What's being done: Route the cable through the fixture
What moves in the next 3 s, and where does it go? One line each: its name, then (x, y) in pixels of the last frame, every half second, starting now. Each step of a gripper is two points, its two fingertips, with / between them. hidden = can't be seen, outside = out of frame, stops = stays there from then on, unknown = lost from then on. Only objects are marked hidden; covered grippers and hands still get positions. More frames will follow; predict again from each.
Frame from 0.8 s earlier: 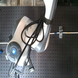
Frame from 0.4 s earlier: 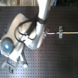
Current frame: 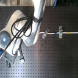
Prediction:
robot's right gripper: (22, 39)/(22, 38) (23, 36)/(23, 35) (22, 34)/(22, 33) (21, 32)/(21, 31) (19, 30)/(19, 29) stops

